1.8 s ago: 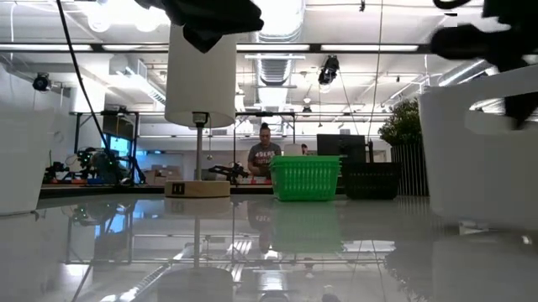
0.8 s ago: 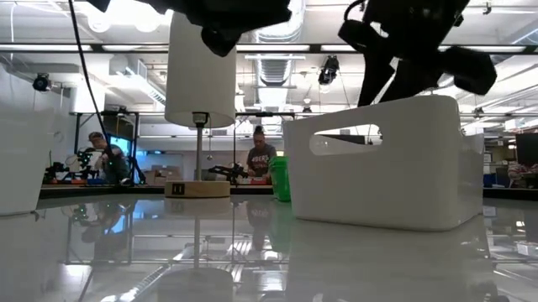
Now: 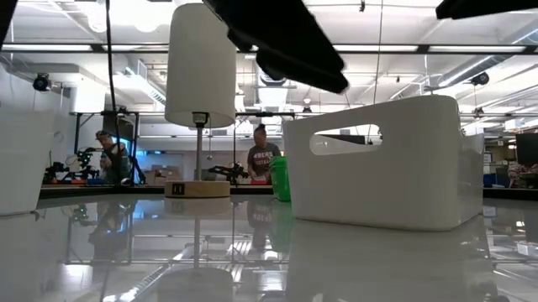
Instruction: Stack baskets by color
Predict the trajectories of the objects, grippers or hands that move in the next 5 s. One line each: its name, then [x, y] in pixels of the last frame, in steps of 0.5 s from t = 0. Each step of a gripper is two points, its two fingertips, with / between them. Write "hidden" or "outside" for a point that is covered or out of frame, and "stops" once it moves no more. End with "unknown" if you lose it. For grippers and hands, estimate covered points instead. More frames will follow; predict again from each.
white plastic basket: [387, 164] [387, 164] [361, 154] [300, 57] [152, 44] [37, 68] [9, 93] [6, 91] [10, 87] stops
robot's left gripper: [333, 84]/[326, 70] [360, 148]/[355, 149] [366, 91]/[366, 91] outside outside outside outside outside outside [43, 14]/outside [38, 17]/[19, 1]
robot's right gripper: [450, 16]/[439, 17] [449, 21]/[439, 21] [430, 19]/[423, 17] [428, 19]/[421, 17] [429, 25]/[423, 23] [430, 29]/[424, 28] [431, 32]/[424, 30] [432, 32]/[425, 31] [435, 34]/[428, 33] [436, 37]/[429, 35] [437, 41]/[429, 39]

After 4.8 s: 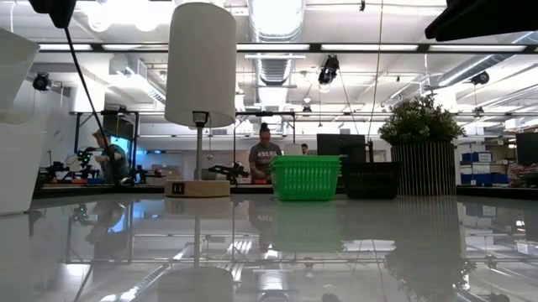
white plastic basket: [10, 87] [10, 87] [10, 87] [10, 87] [11, 71] [11, 51] [12, 71] [15, 116] [18, 143] [19, 149] [19, 149]
robot's left gripper: [58, 23]/[41, 10] outside [19, 32]/[12, 26] [15, 48]/outside [7, 39]/[6, 39] [22, 13]/[22, 13] [21, 53]/[21, 53] [36, 62]/[31, 60] [42, 59]/[20, 50] [89, 21]/[75, 6] outside
robot's right gripper: [436, 38]/[429, 36] [437, 42]/[430, 40] [437, 42]/[430, 40] [437, 43]/[430, 41] [437, 43]/[430, 41] [437, 43]/[430, 42] [437, 45]/[430, 43] [437, 45]/[430, 43] [438, 48]/[431, 47] [439, 52]/[431, 50] [434, 14]/[427, 15]

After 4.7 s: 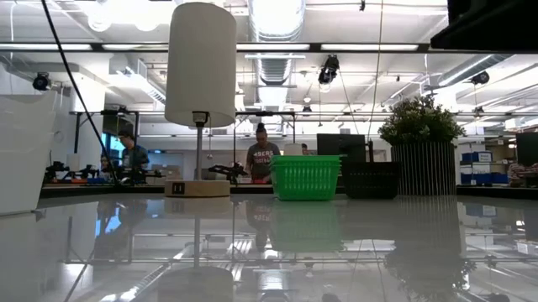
robot's left gripper: outside outside [186, 7]/[186, 7] [146, 19]/[146, 19] [129, 46]/[129, 46] [120, 60]/[120, 60] [120, 77]/[120, 77] stops
robot's right gripper: [442, 48]/[434, 47] [408, 2]/[404, 3] [415, 37]/[412, 37] [435, 38]/[431, 38] [447, 38]/[442, 38] [451, 45]/[445, 46] [447, 53]/[442, 54] [447, 66]/[442, 67] stops

